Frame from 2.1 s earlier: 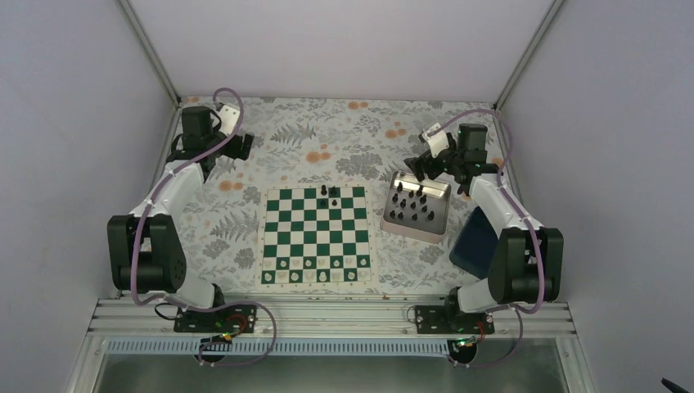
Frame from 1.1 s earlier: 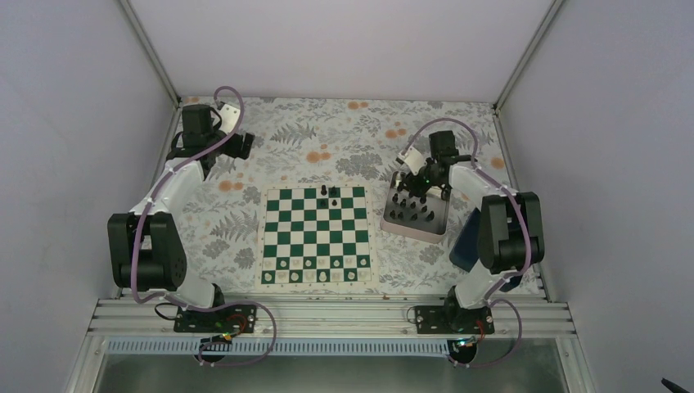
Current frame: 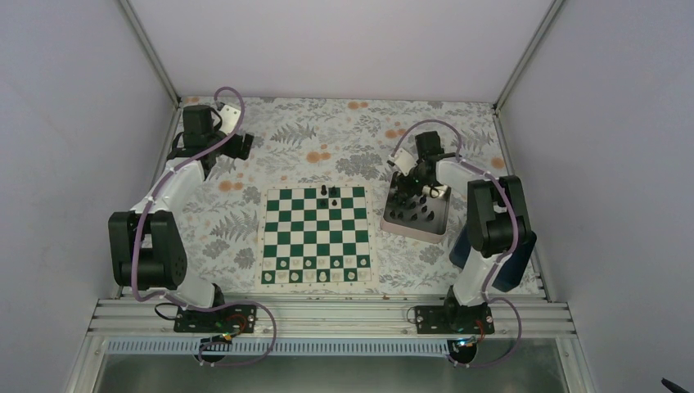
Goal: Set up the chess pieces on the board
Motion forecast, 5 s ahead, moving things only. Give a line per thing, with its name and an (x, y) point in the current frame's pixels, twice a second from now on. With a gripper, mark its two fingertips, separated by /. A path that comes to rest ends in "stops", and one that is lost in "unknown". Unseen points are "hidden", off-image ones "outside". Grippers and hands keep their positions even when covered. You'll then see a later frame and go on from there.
black chess piece: (400, 187) (399, 186) (378, 184) (357, 183) (347, 186) stops
robot's right gripper: (398, 185)/(401, 182) (400, 183)/(401, 181) (375, 164)/(376, 163) (352, 176)/(353, 174) (345, 186)/(346, 185) (344, 191)/(345, 190) (345, 196)/(349, 188) (365, 183)/(371, 175) (410, 190)/(415, 185) (419, 192)/(424, 187) (418, 190)/(424, 186)

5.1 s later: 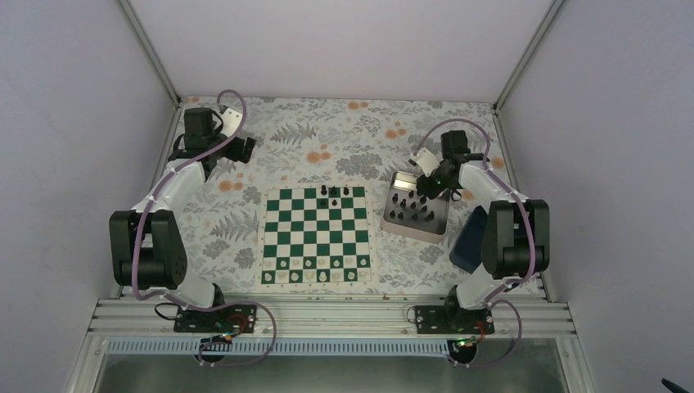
black chess piece: (420, 191) (420, 191) (420, 191) (418, 188) (402, 168) (339, 161) (310, 178) (308, 187) stops
robot's right gripper: (418, 188)/(424, 184) (420, 186)/(426, 181) (420, 189)/(426, 184) (422, 187)/(424, 185) (406, 165)/(408, 163) (333, 154)/(334, 151) (307, 177)/(308, 175) (308, 185)/(308, 183) (309, 190)/(309, 188) (311, 186)/(314, 176) (377, 165)/(383, 157)

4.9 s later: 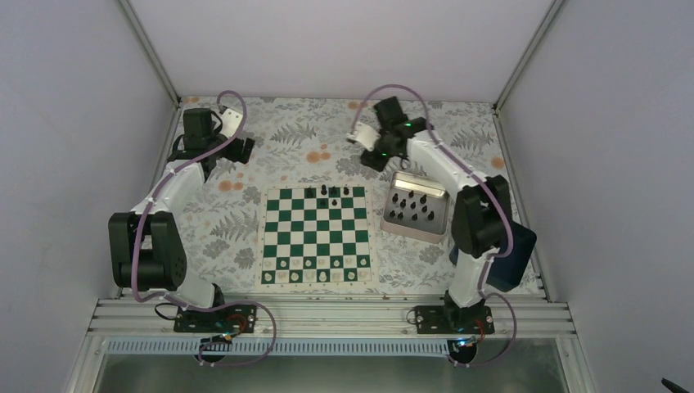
metal tin tray: (416, 207) (416, 207) (416, 207) (416, 207) (409, 205) (397, 202) (397, 202) (397, 202) (399, 203) stops
black chess piece: (395, 199) (395, 199) (395, 199) (395, 199) (385, 188) (365, 173) (358, 181) (356, 186) stops
black chess piece: (423, 199) (423, 199) (423, 199) (423, 199) (414, 196) (400, 192) (400, 192) (401, 192) (404, 193) (408, 195) (410, 195)
black chess pawn: (424, 208) (424, 208) (424, 208) (424, 208) (416, 206) (403, 201) (403, 201) (404, 201) (406, 202) stops
robot's right gripper: (365, 164)/(370, 154) (397, 189)/(404, 181) (394, 195)/(400, 188) (394, 198)/(397, 195) (391, 188)/(392, 186) (362, 174)/(363, 172) (358, 183)/(359, 181) (354, 189)/(356, 186) stops

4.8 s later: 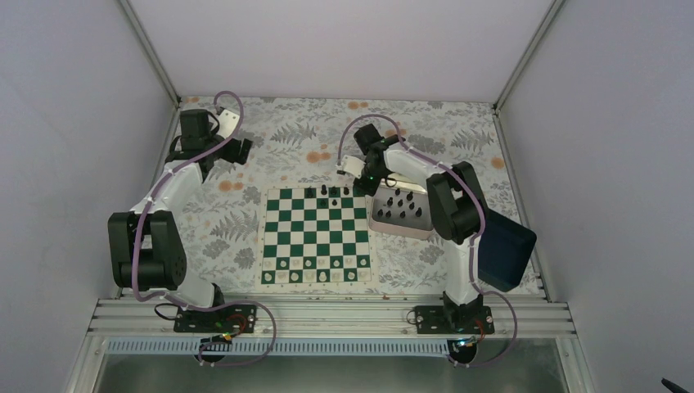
robot's right gripper: (360, 191)/(360, 189) (358, 191)/(359, 189) (357, 193)/(360, 185) (381, 181)/(387, 172) (407, 187)/(413, 180) (409, 194)/(416, 187) (412, 196)/(413, 194) (411, 176)/(414, 173) (408, 195)/(413, 190) (405, 195)/(410, 189) (406, 195)/(408, 193)

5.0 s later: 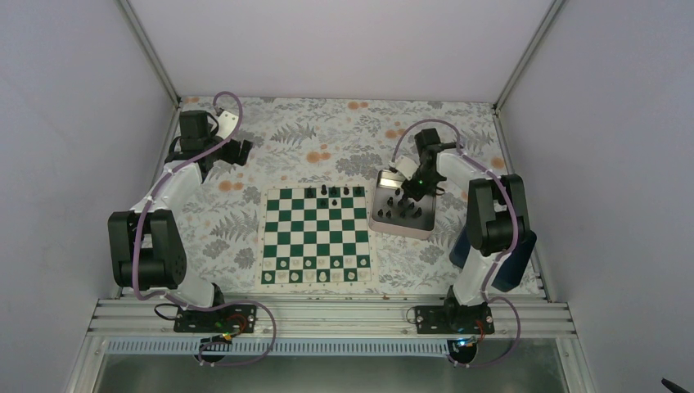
black chess piece: (406, 195) (394, 165) (326, 163) (300, 175) (296, 187) stops
robot's right gripper: (406, 195)/(408, 194) (396, 167)/(397, 165) (325, 154)/(325, 151) (299, 176)/(299, 174) (296, 188)/(297, 186) (299, 193)/(299, 190) (298, 193)/(299, 191) (298, 198)/(299, 188) (311, 178)/(314, 165) (383, 192)/(389, 182) (385, 202)/(391, 192)

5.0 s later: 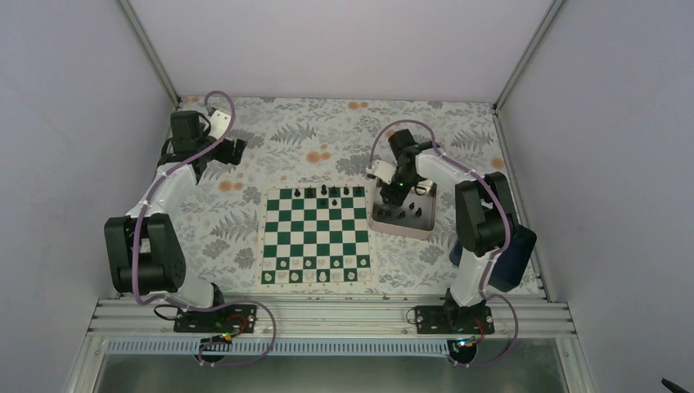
black chess pawn: (411, 205) (411, 205) (411, 205) (411, 205) (411, 205) (411, 205) (412, 203) (402, 191) (369, 182) (345, 195) (346, 201)
robot's right gripper: (385, 202)/(392, 192) (390, 201)/(397, 191) (415, 197)/(424, 188) (418, 211)/(426, 203) (417, 212)/(424, 206) (414, 209)/(421, 203) (413, 206)/(417, 201) (411, 198)/(413, 196) (367, 181)/(368, 179) (348, 199)/(349, 197) (347, 203)/(348, 202)

